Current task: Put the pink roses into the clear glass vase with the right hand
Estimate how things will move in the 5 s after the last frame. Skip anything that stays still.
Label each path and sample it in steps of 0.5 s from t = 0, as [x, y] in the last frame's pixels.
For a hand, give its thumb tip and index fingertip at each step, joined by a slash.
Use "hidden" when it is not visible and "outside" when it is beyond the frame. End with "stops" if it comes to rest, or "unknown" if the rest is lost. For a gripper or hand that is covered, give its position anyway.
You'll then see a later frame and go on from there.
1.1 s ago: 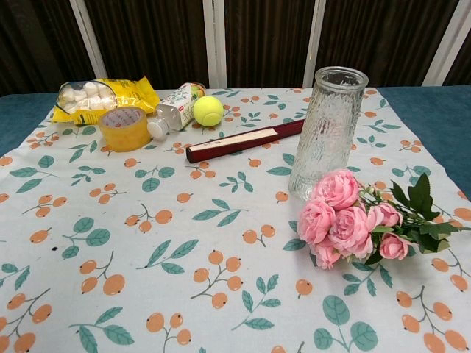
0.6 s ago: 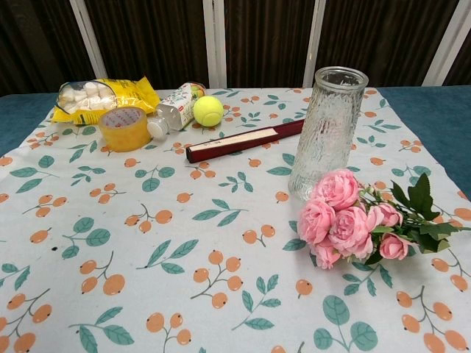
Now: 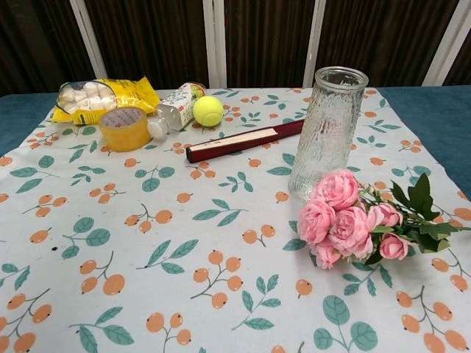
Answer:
pink rose bouquet: [372, 219] [372, 219] [367, 209] [384, 143] [422, 68] hidden [393, 24] [366, 22] [371, 23] [370, 31] [360, 38]
robot hand with orange fingertips: outside [449, 242]/[401, 149] [406, 248]/[372, 182] [405, 185]/[397, 148] [439, 119]/[434, 81] outside outside outside [363, 0]/[379, 4] [357, 11]/[368, 17] [345, 27]/[356, 30]

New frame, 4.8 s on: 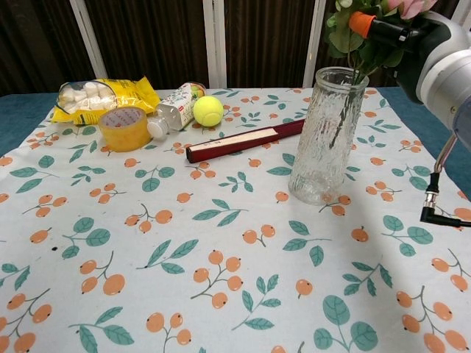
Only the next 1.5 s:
pink rose bouquet: [366, 35] [350, 41] [343, 45] [343, 47]
robot hand with orange fingertips: [352, 19]/[362, 24] [335, 39]/[347, 40] [318, 55]/[346, 44] [341, 97]/[371, 56]

